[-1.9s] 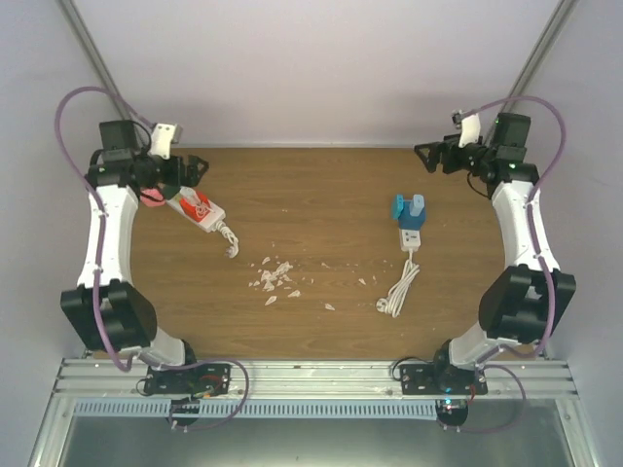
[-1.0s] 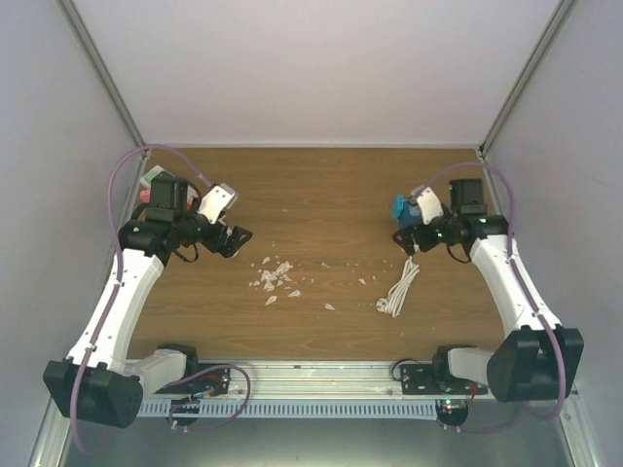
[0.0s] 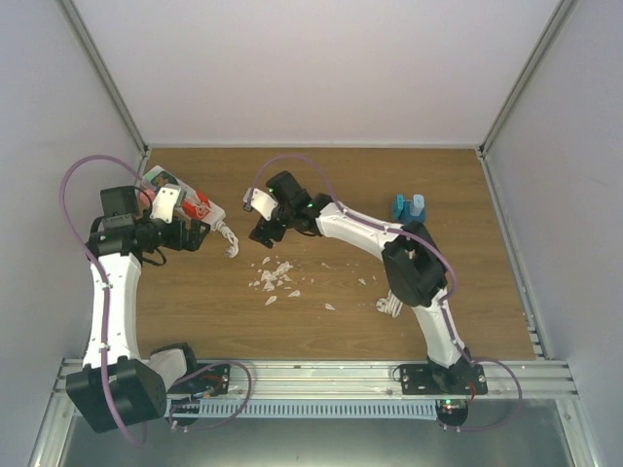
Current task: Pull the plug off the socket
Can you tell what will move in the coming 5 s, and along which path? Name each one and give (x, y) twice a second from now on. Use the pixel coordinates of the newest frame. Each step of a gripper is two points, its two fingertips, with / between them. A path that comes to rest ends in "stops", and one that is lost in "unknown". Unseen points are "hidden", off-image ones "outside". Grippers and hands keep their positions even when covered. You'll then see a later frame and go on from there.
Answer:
white power strip: (183, 199) (183, 199) (183, 199) (184, 200) (206, 216) (249, 238) (278, 252) (283, 255) stops
pink plug: (152, 197) (152, 197) (152, 197) (153, 198) (178, 216) (221, 241) (249, 257) (255, 260) stops
small light green plug: (157, 179) (157, 179) (157, 179) (157, 179) hidden (229, 227) (242, 234) (247, 237) stops
dark green cube adapter: (170, 188) (170, 188) (170, 188) (171, 188) (192, 204) (233, 225) (261, 240) (267, 243) stops
red cube adapter: (196, 207) (196, 207) (196, 207) (197, 208) (224, 225) (270, 247) (300, 263) (307, 267) stops
white charger plug with thin cable: (189, 196) (189, 196) (189, 196) (190, 196) (219, 213) (268, 236) (301, 251) (308, 255) stops
robot's left gripper: (176, 219)/(208, 227) (176, 219)/(209, 226) (177, 221)/(209, 229) (177, 221)/(209, 229) (179, 221)/(210, 232) (183, 220)/(213, 235) (205, 226)/(227, 249) (232, 256)/(247, 280) (241, 251)/(253, 271) (244, 257)/(253, 273) (245, 255)/(253, 269)
robot's right gripper: (251, 236)/(265, 208) (240, 230)/(254, 208) (226, 234)/(238, 215) (225, 238)/(231, 228) (252, 248)/(253, 244) (310, 266)/(311, 261) (346, 287)/(347, 282) (346, 282)/(353, 248) (308, 214)/(322, 183) (258, 241)/(269, 214) (258, 248)/(267, 226)

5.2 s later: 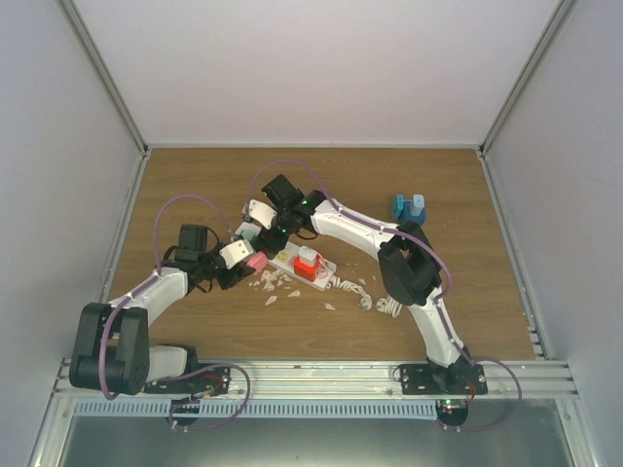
pink plug: (257, 262) (257, 261) (255, 270) (254, 272) (257, 254) (261, 246) (267, 251) (273, 261) (267, 251) (252, 224) (221, 198)
robot's left gripper: (247, 257)/(254, 270) (252, 259)/(256, 265) (250, 268)/(252, 273) (249, 273)/(251, 278) (250, 253)/(251, 259) (254, 242)/(255, 248) (260, 248)/(261, 254) (264, 255)/(264, 262) (268, 257)/(268, 264) (252, 228)/(254, 233) (211, 195)/(214, 196)
robot's right gripper: (258, 248)/(266, 229) (258, 247)/(266, 229) (258, 248)/(266, 229) (259, 249)/(270, 224) (272, 225)/(284, 192) (279, 235)/(286, 199) (276, 243)/(279, 207) (280, 258)/(273, 221) (275, 265)/(266, 229) (291, 236)/(293, 201) (294, 242)/(297, 206)

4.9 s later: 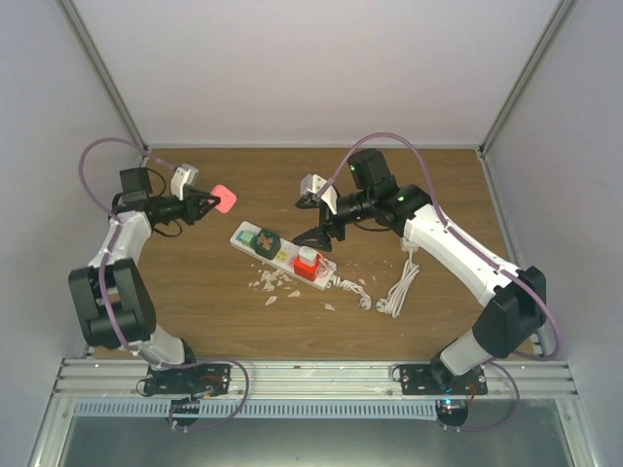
white power strip: (283, 255) (283, 255) (283, 255) (283, 255) (283, 255) (284, 255) (286, 261) (295, 271) (295, 271) (294, 271) (288, 269)
pink plug: (223, 198) (207, 191) (203, 200) stops
small light green plug: (247, 237) (247, 237) (247, 237) (247, 237) (247, 237) (247, 239) (249, 249) (258, 264) (258, 264) (257, 264) (248, 262)
dark green cube adapter: (267, 243) (267, 243) (267, 243) (267, 243) (267, 243) (267, 244) (270, 253) (278, 266) (278, 266) (278, 265) (271, 263)
red cube adapter: (307, 267) (307, 267) (307, 267) (307, 267) (307, 266) (308, 265) (316, 266) (327, 272) (327, 272) (326, 272) (319, 270)
white charger plug with thin cable: (308, 255) (308, 255) (308, 255) (308, 255) (308, 255) (309, 253) (317, 256) (328, 264) (328, 264) (327, 263) (320, 261)
robot's left gripper: (215, 197)/(218, 199) (201, 192)/(204, 192) (191, 196)/(199, 195) (181, 199)/(202, 200) (182, 203)/(204, 212) (201, 214)/(216, 235) (224, 238)/(228, 259) (249, 252)/(250, 273) (258, 256)/(258, 272) (256, 260)/(255, 269) (244, 258)/(244, 267)
robot's right gripper: (294, 242)/(297, 206) (293, 244)/(296, 208) (276, 250)/(283, 215) (259, 244)/(268, 212) (262, 255)/(271, 227) (265, 254)/(271, 234) (274, 268)/(277, 247) (280, 277)/(282, 254) (278, 276)/(281, 255) (278, 275)/(281, 255) (270, 273)/(273, 253)

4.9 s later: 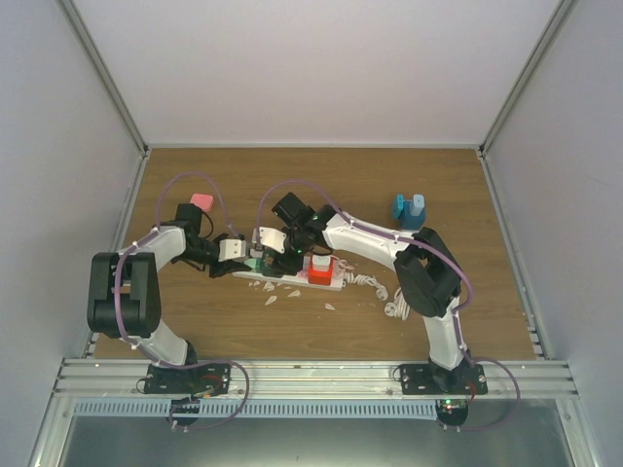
small light green plug: (251, 263) (239, 259) (224, 246) (195, 222) hidden hidden hidden hidden (169, 211) stops
robot's left gripper: (249, 259)/(249, 268) (238, 254)/(238, 263) (218, 240)/(218, 249) (194, 225)/(197, 233) (166, 203)/(172, 209) (164, 204)/(169, 211) (167, 206)/(180, 223) (197, 213)/(212, 234) (227, 236)/(243, 257) (234, 248)/(250, 268) (235, 244)/(249, 262)

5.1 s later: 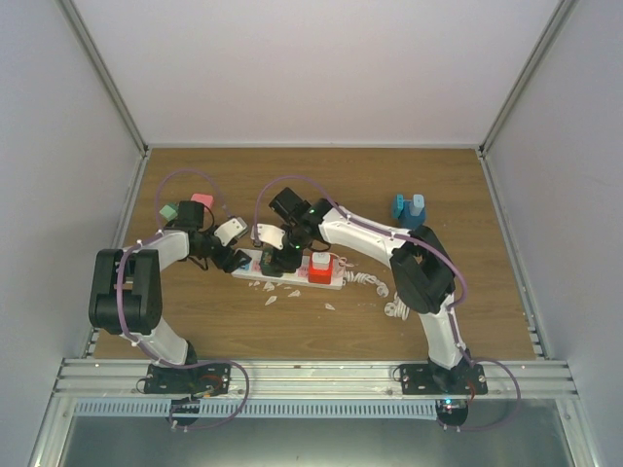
dark green cube adapter: (273, 262) (272, 256) (276, 232) (296, 195) (304, 189) (305, 197) (295, 199) (256, 206) (204, 224) (192, 231) (189, 232)
robot's left gripper: (235, 243)/(249, 261) (237, 242)/(250, 260) (236, 241)/(251, 259) (227, 200)/(246, 224) (271, 178)/(288, 213) (288, 181)/(305, 214) (298, 186)/(308, 205) (269, 191)/(281, 208) (202, 213)/(217, 225) (184, 229)/(198, 239) (180, 230)/(195, 241)
robot's right gripper: (272, 271)/(275, 252) (272, 268)/(275, 249) (273, 252)/(277, 234) (293, 201)/(300, 187) (305, 194)/(311, 190) (307, 195)/(311, 193) (307, 193)/(311, 193) (314, 193)/(320, 185) (325, 213)/(334, 192) (329, 235)/(338, 207) (322, 256)/(325, 227)

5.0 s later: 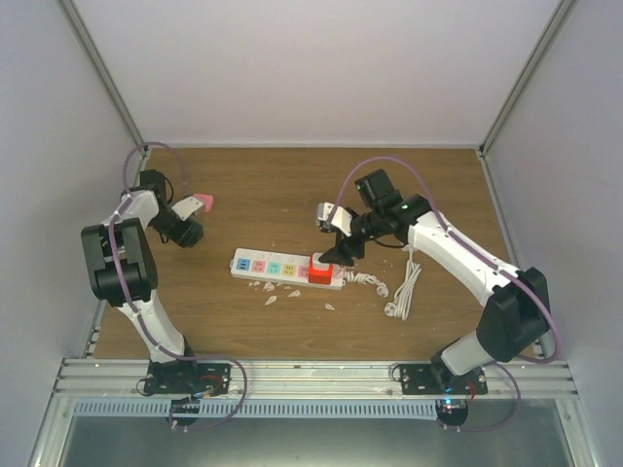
white charger plug with thin cable: (321, 261) (321, 261) (321, 261) (321, 261) (321, 261) (322, 260) (323, 258) (324, 251) (328, 232) (311, 202) (302, 202)
robot's left gripper: (179, 230)/(195, 241) (198, 200)/(217, 223) (281, 241)/(281, 275) (311, 251)/(308, 282) (316, 256)/(314, 277) (316, 256)/(314, 276) (317, 256)/(315, 276) (318, 256)/(315, 276) (314, 224)/(317, 258) (269, 196)/(286, 226) (277, 187)/(293, 211)
robot's right gripper: (320, 261)/(322, 231) (321, 275)/(322, 248) (322, 272)/(323, 252) (320, 268)/(321, 252) (318, 266)/(319, 253) (318, 264)/(319, 254) (319, 263)/(320, 253) (318, 256)/(319, 246) (327, 234)/(330, 225) (311, 202)/(315, 195) (298, 192)/(301, 189)

